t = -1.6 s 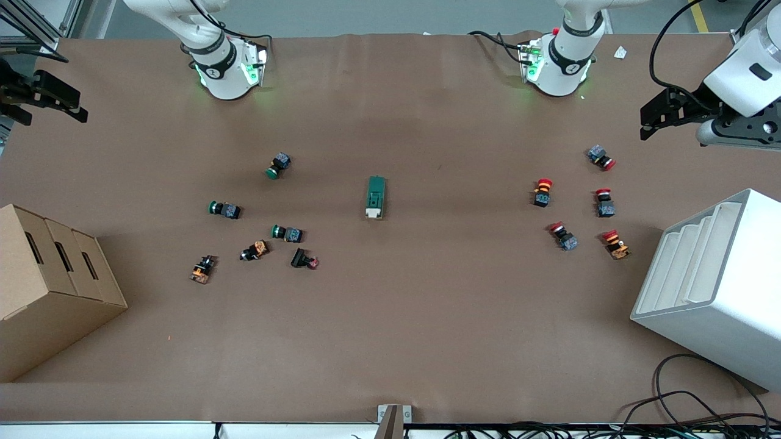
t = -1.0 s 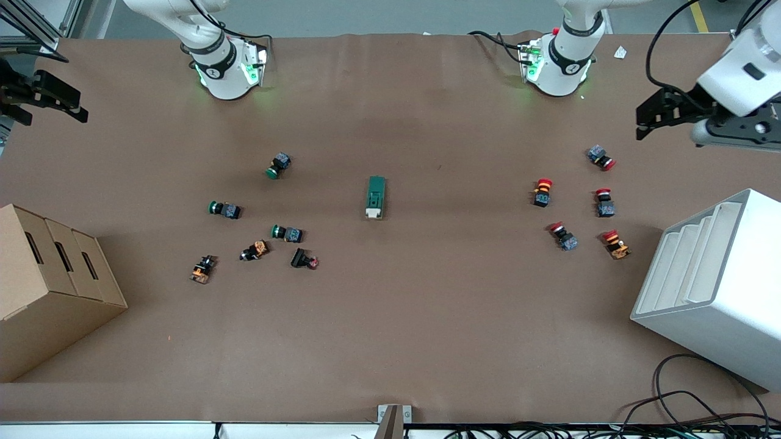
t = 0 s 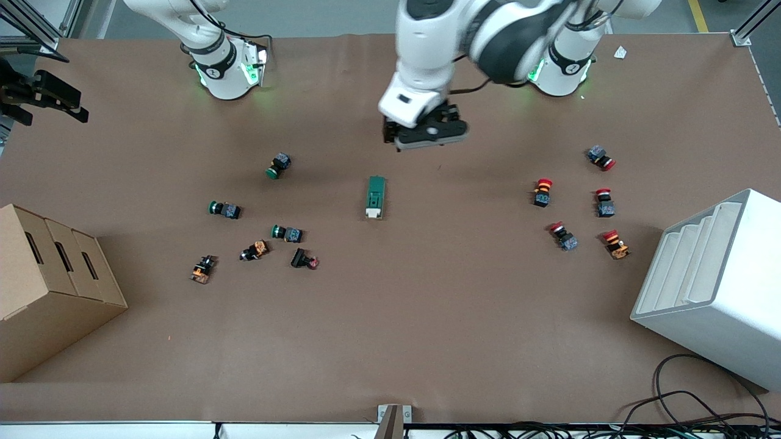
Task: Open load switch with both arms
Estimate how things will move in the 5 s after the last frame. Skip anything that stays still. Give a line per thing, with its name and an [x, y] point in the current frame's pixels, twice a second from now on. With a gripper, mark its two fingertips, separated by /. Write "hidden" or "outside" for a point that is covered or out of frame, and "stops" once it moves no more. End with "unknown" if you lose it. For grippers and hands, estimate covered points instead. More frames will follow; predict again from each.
robot's left gripper: [398, 149]/[438, 143] [364, 151]/[398, 145] [363, 165]/[394, 158] [361, 174]/[392, 171] [360, 175]/[390, 176] [363, 175]/[392, 177] stops
robot's right gripper: [33, 120]/[86, 117] [33, 120]/[85, 118] [49, 142]/[98, 140] [84, 198]/[129, 199] [200, 206]/[235, 226] [307, 210]/[327, 239] [353, 206]/[361, 237] [360, 199]/[366, 229] [366, 188]/[373, 218] [364, 180]/[371, 210] [366, 169]/[374, 200]

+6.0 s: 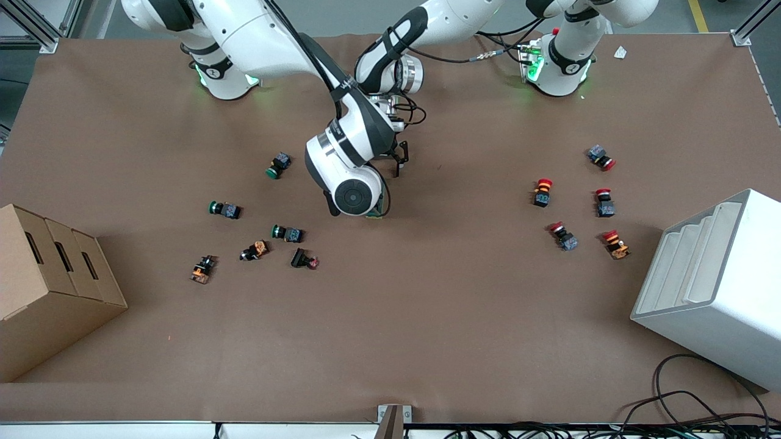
robot's left gripper: [368, 175]/[397, 176] [368, 175]/[397, 176] [368, 175]/[397, 177] [367, 177]/[396, 178] [356, 178]/[386, 175] [346, 175]/[378, 171] [354, 174]/[393, 173] [398, 190]/[442, 190] [440, 186]/[488, 183] [532, 160]/[587, 160] [586, 158]/[641, 164]
robot's right gripper: [366, 159]/[373, 190] [366, 156]/[374, 186] [367, 158]/[374, 188] [332, 187]/[349, 217] [260, 224]/[291, 245] [147, 235]/[188, 243] [79, 226]/[125, 226] [48, 223]/[95, 225] [49, 216]/[97, 217] [54, 216]/[102, 216] [38, 193]/[87, 194]

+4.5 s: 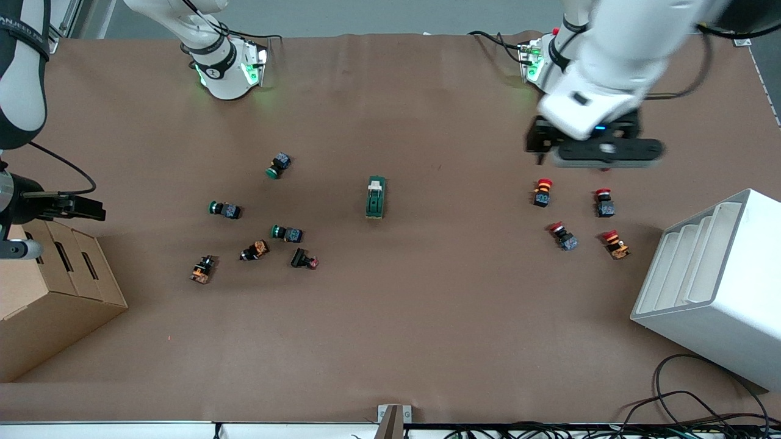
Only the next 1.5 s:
robot's left gripper: [539, 161]/[594, 161] [587, 158]/[643, 164] [631, 153]/[688, 162] [664, 142]/[720, 150]
robot's right gripper: [53, 216]/[102, 216] [37, 191]/[85, 192] [29, 151]/[78, 152] [38, 144]/[88, 142]

